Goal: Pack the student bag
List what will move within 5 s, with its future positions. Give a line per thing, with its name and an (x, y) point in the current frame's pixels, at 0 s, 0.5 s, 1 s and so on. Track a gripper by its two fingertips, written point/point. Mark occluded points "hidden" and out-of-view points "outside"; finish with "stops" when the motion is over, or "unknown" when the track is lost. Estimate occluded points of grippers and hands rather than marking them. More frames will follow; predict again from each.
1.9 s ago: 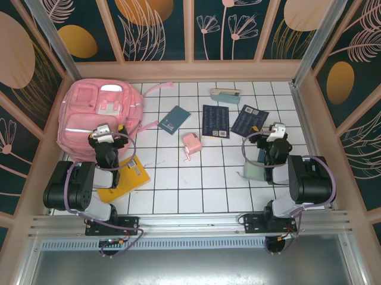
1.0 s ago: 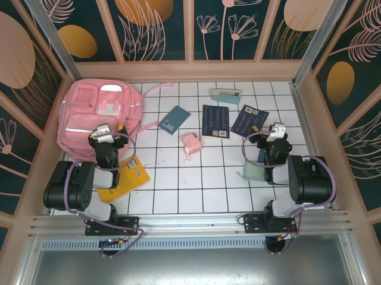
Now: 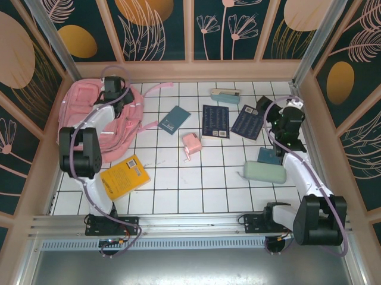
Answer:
pink backpack: (100, 121) (101, 121) (106, 122) (128, 120) (137, 121) (138, 121) (138, 121) (138, 120) stops
robot's left gripper: (116, 98)/(127, 94) (136, 102)/(142, 101) (146, 104)/(146, 104) (172, 108)/(172, 108) (176, 116)/(182, 117) (153, 127)/(162, 126) (157, 156)/(165, 154) (154, 155)/(162, 154) (154, 148)/(161, 147) (155, 144)/(161, 143) (161, 144)/(166, 143)
robot's right gripper: (265, 98)/(281, 109) (254, 105)/(272, 115) (248, 101)/(266, 110) (238, 100)/(255, 110) (224, 99)/(241, 107) (194, 111)/(205, 114) (173, 129)/(181, 133) (170, 127)/(178, 132) (176, 125)/(186, 130) (172, 126)/(181, 131) (173, 130)/(177, 133)

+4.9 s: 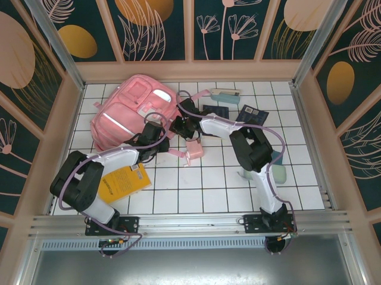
pink backpack: (136, 117) (136, 117) (136, 116) (136, 116) (137, 117) (137, 117) (138, 117) (143, 115) (149, 113) (155, 111) (155, 112)
robot's left gripper: (161, 142)/(166, 142) (162, 146)/(166, 145) (163, 145)/(168, 144) (166, 141)/(170, 141) (167, 145)/(172, 145) (169, 145)/(169, 145) (162, 145)/(162, 145) (145, 150)/(145, 150) (154, 143)/(154, 143) (170, 140)/(170, 140) (172, 142)/(172, 142)
robot's right gripper: (173, 130)/(178, 133) (173, 130)/(176, 133) (172, 130)/(176, 132) (172, 130)/(176, 132) (172, 130)/(176, 132) (174, 130)/(175, 130) (175, 130)/(176, 130) (182, 123)/(182, 123) (188, 100)/(197, 105) (181, 125)/(191, 132) (176, 132)/(177, 132)

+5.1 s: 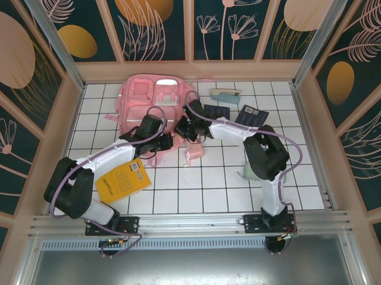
pink backpack: (155, 112) (158, 109) (157, 104) (155, 108) (152, 112) (151, 111) (152, 110) (153, 109) (154, 108) (141, 108) (129, 111)
small teal notebook: hidden hidden (185, 118) hidden hidden hidden (196, 109) stops
robot's left gripper: (171, 142)/(171, 142) (147, 143)/(147, 143) (140, 134)/(140, 134) (160, 141)/(161, 141) (171, 142)/(171, 142) (169, 143)/(169, 143) (151, 145)/(152, 145) (132, 140)/(132, 140) (124, 133)/(124, 133) (115, 136)/(115, 136) (113, 146)/(113, 146)
robot's right gripper: (177, 132)/(177, 132) (187, 123)/(187, 124) (185, 111)/(185, 112) (192, 99)/(201, 105) (183, 122)/(194, 129) (179, 129)/(179, 129) (185, 125)/(186, 125) (190, 122)/(191, 122) (190, 122)/(190, 122) (184, 117)/(184, 117) (173, 108)/(173, 108)

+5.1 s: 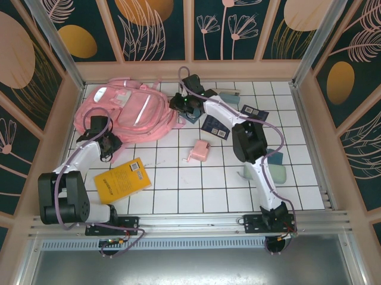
yellow book: (122, 180) (122, 180) (122, 181) (121, 182) (154, 164) (162, 161) (162, 160) (162, 159) (163, 158) (164, 156) (165, 155)
pink crank pencil sharpener: (200, 151) (200, 151) (200, 151) (200, 151) hidden hidden hidden hidden (208, 145) stops
robot's left gripper: (112, 148)/(115, 146) (104, 149)/(118, 137) (95, 144)/(112, 130) (94, 145)/(111, 130) (106, 151)/(119, 139) (125, 154)/(135, 146) (145, 153)/(151, 149) (145, 153)/(151, 150) (152, 163)/(157, 160) (156, 158)/(163, 154) (144, 151)/(156, 147)
robot's right gripper: (171, 106)/(174, 108) (173, 120)/(178, 120) (142, 152)/(143, 152) (133, 165)/(133, 165) (170, 153)/(171, 153) (176, 155)/(177, 155) (169, 177)/(169, 177) (172, 179)/(173, 179) (182, 164)/(183, 164) (183, 160)/(189, 160) (179, 157)/(188, 159)

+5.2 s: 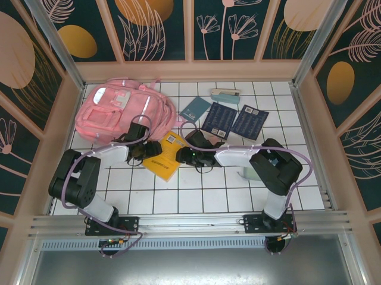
pink backpack: (125, 113) (125, 113) (125, 113) (125, 113) (125, 113) (125, 113) (125, 113) (125, 113) (125, 113) (125, 113) (134, 112)
yellow book: (166, 156) (173, 157) (177, 158) (178, 157) (181, 145) (186, 130) (191, 129) (196, 128) (201, 128) (199, 125) (187, 120)
robot's left gripper: (149, 154)/(159, 151) (158, 161)/(168, 157) (161, 161)/(169, 157) (174, 159)/(178, 156) (174, 151)/(176, 150) (181, 132)/(182, 131) (183, 132)/(184, 130) (164, 112)/(172, 109) (147, 118)/(158, 118) (150, 120)/(150, 120) (147, 109)/(147, 110)
robot's right gripper: (179, 158)/(188, 160) (187, 157)/(194, 159) (189, 156)/(193, 158) (188, 155)/(192, 157) (187, 148)/(198, 153) (195, 128)/(200, 136) (197, 128)/(197, 128) (205, 129)/(206, 131) (207, 127)/(208, 129) (206, 125)/(207, 126) (198, 118)/(199, 120)

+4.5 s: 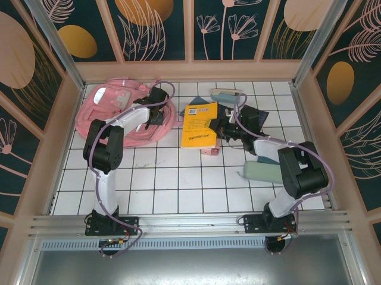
pink backpack: (125, 113) (134, 112) (141, 112) (143, 113) (143, 114) (139, 115) (133, 117) (130, 119) (133, 119) (133, 121) (129, 121)
yellow book: (199, 125) (187, 120) (171, 116) hidden hidden hidden hidden hidden hidden hidden hidden
robot's left gripper: (150, 120)/(150, 120) (147, 110)/(147, 110) (144, 96)/(144, 96) (146, 97)/(146, 97) (146, 99)/(146, 99) (141, 100)/(141, 100) (132, 106)/(132, 106) (135, 107)/(135, 106) (139, 106)/(139, 106) (138, 107)/(138, 107) (128, 109)/(128, 109)
robot's right gripper: (206, 125)/(207, 127) (198, 118)/(199, 120) (178, 115)/(179, 117) (146, 112)/(147, 113) (134, 111)/(137, 114) (138, 110)/(146, 118) (155, 106)/(163, 113) (147, 114)/(153, 119) (139, 116)/(141, 118) (132, 117)/(138, 122) (159, 117)/(165, 121)

